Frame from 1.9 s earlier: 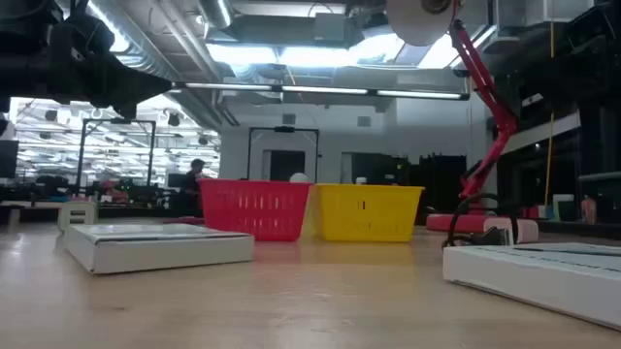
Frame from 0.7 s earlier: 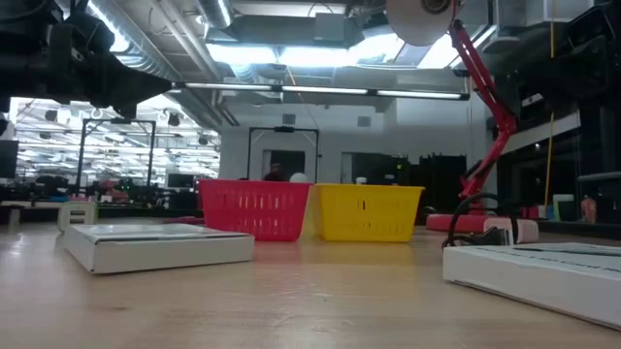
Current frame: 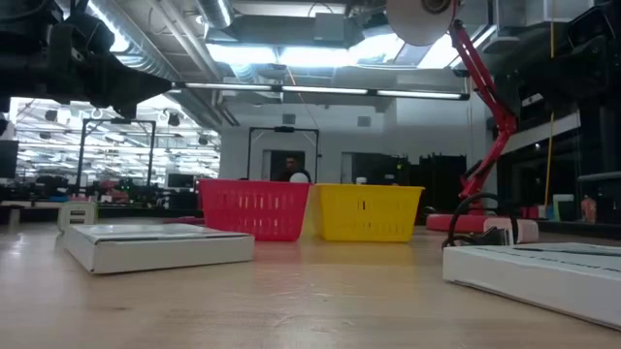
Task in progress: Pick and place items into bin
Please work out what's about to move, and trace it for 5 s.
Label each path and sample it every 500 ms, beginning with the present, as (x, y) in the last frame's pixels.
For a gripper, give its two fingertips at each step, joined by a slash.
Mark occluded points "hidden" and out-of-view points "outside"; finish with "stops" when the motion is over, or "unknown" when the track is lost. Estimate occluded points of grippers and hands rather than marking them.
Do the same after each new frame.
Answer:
robot's left gripper: (168, 87)/(168, 87) (168, 87)/(168, 87) (168, 87)/(168, 87) (168, 87)/(168, 87) (168, 87)/(168, 87) (168, 87)/(168, 87) (168, 87)/(168, 87) (159, 76)/(159, 76) (161, 70)/(161, 70) (176, 80)/(175, 80) (198, 99)/(197, 99)
robot's right gripper: (518, 80)/(518, 80) (518, 80)/(518, 80) (518, 80)/(518, 80) (518, 80)/(518, 80) (518, 80)/(518, 80) (518, 80)/(518, 80) (518, 79)/(518, 79) (511, 61)/(510, 61) (498, 60)/(498, 60) (469, 66)/(469, 66) (455, 104)/(455, 104)

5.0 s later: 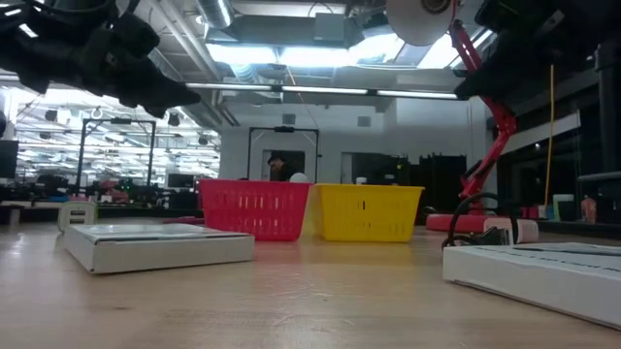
pink USB wall charger: (511, 232) (511, 232) (511, 232) (511, 232) (511, 232) (511, 232) (511, 232) (511, 232) (511, 232) (495, 219) (445, 161)
robot's right gripper: (455, 104)/(455, 104) (462, 125)/(462, 125) (483, 144)/(474, 150) (493, 166)/(479, 171) (503, 196)/(487, 195) (518, 232)/(496, 224) (528, 252)/(504, 242) (517, 252)/(496, 242) (512, 250)/(498, 243) (492, 234)/(481, 231) (441, 178)/(434, 180)

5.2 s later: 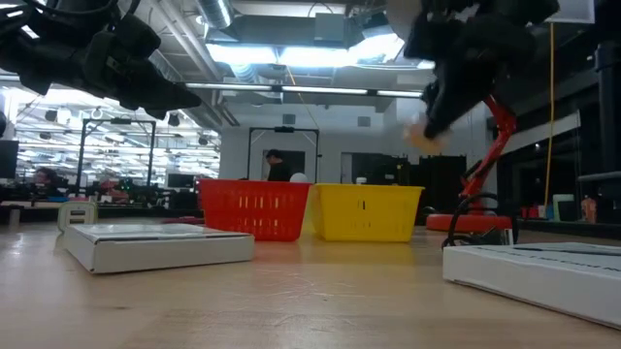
pink USB wall charger: (425, 138) (405, 107) (398, 87) (398, 78) (394, 82) (375, 95) (354, 110) (357, 123) (359, 150) (354, 174) (350, 213)
robot's right gripper: (421, 142)/(414, 148) (394, 111)/(387, 118) (388, 84)/(381, 92) (392, 83)/(385, 91) (385, 88)/(383, 97) (360, 100)/(360, 108) (341, 133)/(344, 136) (349, 136)/(353, 139) (349, 170)/(353, 170) (346, 190)/(351, 189) (342, 187)/(347, 185)

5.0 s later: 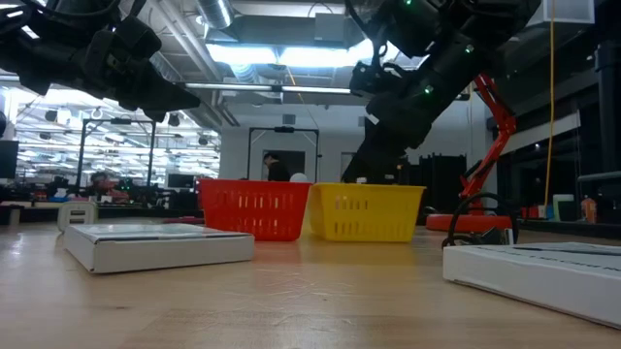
robot's left gripper: (197, 103)/(197, 102) (197, 103)/(197, 103) (197, 104)/(197, 104) (196, 106)/(196, 106) (196, 107)/(195, 107) (197, 113)/(197, 113) (214, 134)/(214, 133) (205, 156)/(206, 155) (194, 191)/(197, 193) (182, 217)/(186, 222) (186, 223)/(189, 227)
robot's right gripper: (342, 187)/(347, 185) (332, 149)/(333, 150) (343, 150)/(343, 150) (373, 105)/(373, 105) (409, 94)/(409, 94) (420, 84)/(420, 84) stops

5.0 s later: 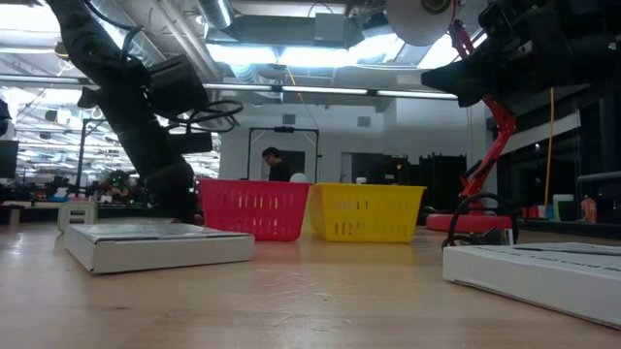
bundled pink cable: (201, 222) (207, 218) (195, 214) (214, 171) (224, 131) (230, 93) (231, 86) (233, 88) (250, 100) (291, 130) (315, 150)
robot's left gripper: (186, 223)/(189, 227) (185, 226)/(185, 226) (167, 218)/(168, 218) (185, 181)/(185, 181) (210, 135)/(210, 135) (209, 110)/(208, 109) (208, 107)/(208, 107) (209, 110)/(209, 110) (226, 125)/(226, 125) (270, 144)/(270, 144) (298, 161)/(298, 161)

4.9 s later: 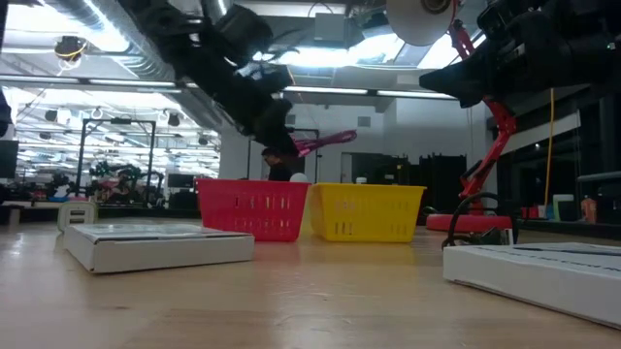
bundled pink cable: (315, 144) (314, 165) hidden hidden hidden hidden hidden hidden hidden hidden hidden
robot's left gripper: (295, 155)/(295, 155) (292, 171)/(293, 172) (292, 169)/(295, 170) (299, 151)/(300, 152) (295, 126)/(295, 126) (298, 97)/(298, 97) (265, 61)/(265, 60) (232, 38)/(232, 38) (183, 10)/(183, 10) (133, 89)/(133, 88) (121, 139)/(121, 139)
robot's right gripper: (416, 89)/(416, 89) (417, 89)/(416, 89) (416, 89)/(416, 89) (417, 90)/(417, 90) (417, 93)/(417, 93) (421, 112)/(421, 112) (434, 99)/(434, 99) (444, 82)/(443, 82) (368, 54)/(368, 54) (285, 76)/(285, 76) (261, 106)/(261, 106)

